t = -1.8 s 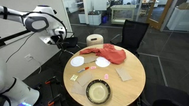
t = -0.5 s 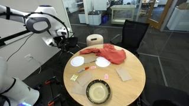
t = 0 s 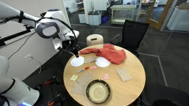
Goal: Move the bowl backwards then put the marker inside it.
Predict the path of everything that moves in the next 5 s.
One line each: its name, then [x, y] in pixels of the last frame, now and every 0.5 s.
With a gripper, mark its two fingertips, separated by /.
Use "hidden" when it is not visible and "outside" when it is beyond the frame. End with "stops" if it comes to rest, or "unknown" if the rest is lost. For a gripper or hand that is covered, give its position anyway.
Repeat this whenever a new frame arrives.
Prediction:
gripper: [78, 57]/[74, 52] [88, 62]/[86, 56] [93, 68]/[92, 61] [94, 75]/[94, 68] [94, 80]/[94, 73] [94, 83]/[94, 76] [94, 82]/[94, 76] [97, 81]/[97, 74] [99, 81]/[99, 75] [100, 82]/[100, 75] [100, 85]/[100, 80]

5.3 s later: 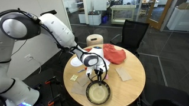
black-rimmed cream bowl: [98, 92] [100, 93] [99, 86] [99, 78] [98, 75] stops
gripper: [100, 85]/[100, 82] [100, 84]/[100, 83] [99, 78]/[99, 78] [97, 70]/[97, 70] [97, 67]/[96, 66] [97, 66]/[96, 62] [93, 63]/[90, 58] [84, 60]/[81, 56] [80, 63]/[77, 58] [81, 66]/[78, 61] [83, 70]/[80, 65]

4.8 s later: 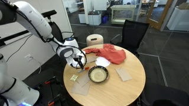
grey marker with red cap: [84, 70] [84, 70] [84, 70] [84, 70] [85, 67] [90, 63] [95, 62] [98, 65] [100, 68] [99, 72] [98, 74]
gripper: [83, 68]/[80, 64] [84, 70]/[81, 66] [85, 71]/[82, 67] [85, 71]/[83, 69] [85, 69]/[85, 68] [90, 62]/[90, 61] [96, 63]/[96, 61] [99, 66]/[99, 65] [100, 70]/[100, 69] [101, 71]/[101, 69] [102, 71]/[101, 65]

